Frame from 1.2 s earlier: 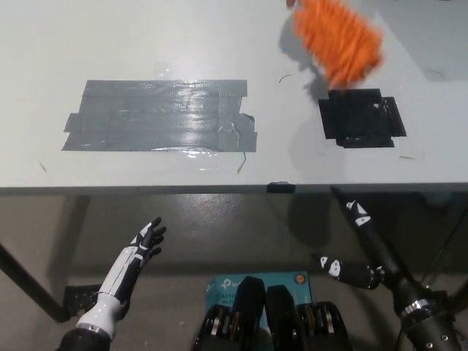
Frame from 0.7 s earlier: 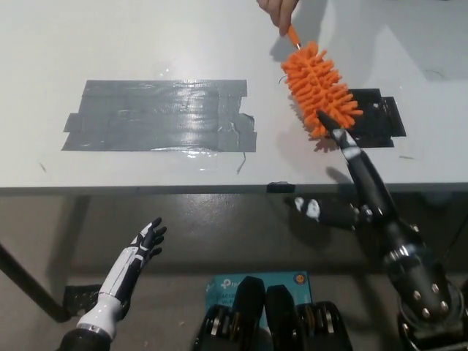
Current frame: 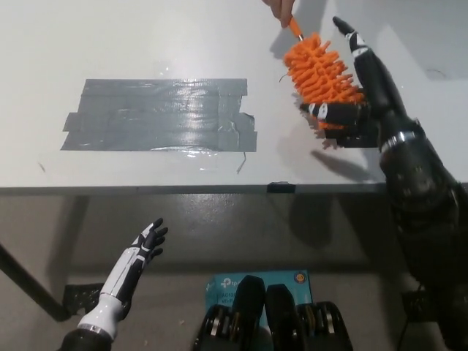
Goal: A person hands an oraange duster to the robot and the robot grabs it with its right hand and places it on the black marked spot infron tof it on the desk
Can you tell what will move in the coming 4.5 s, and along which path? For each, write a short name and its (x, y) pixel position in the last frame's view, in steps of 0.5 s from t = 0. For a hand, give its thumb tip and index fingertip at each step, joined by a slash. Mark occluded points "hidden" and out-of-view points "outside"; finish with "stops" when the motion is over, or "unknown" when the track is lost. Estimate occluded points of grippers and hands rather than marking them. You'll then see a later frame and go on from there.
orange duster: (322, 76) (326, 73) (308, 89) (309, 95) (310, 84) (346, 83) (367, 96) (365, 109) (365, 115) (376, 114)
left robot hand: (153, 224)/(162, 219) (155, 223)/(164, 217) (155, 223)/(165, 217) (155, 223)/(165, 218) (155, 226)/(165, 221) (156, 231)/(165, 225) (155, 233)/(165, 227) (154, 235)/(164, 229) (154, 238)/(163, 233) (154, 239)/(163, 233)
right robot hand: (300, 107)/(334, 18) (300, 96)/(330, 22) (287, 119)/(320, 74) (301, 120)/(321, 87) (301, 115)/(323, 80) (336, 115)/(360, 80) (361, 126)/(381, 89) (356, 136)/(380, 90) (349, 136)/(384, 79) (374, 124)/(422, 56)
human hand: (290, 18)/(284, 26) (295, 16)/(289, 24) (290, 24)/(284, 32) (289, 28)/(282, 35) (284, 5)/(274, 11) outside outside outside outside outside

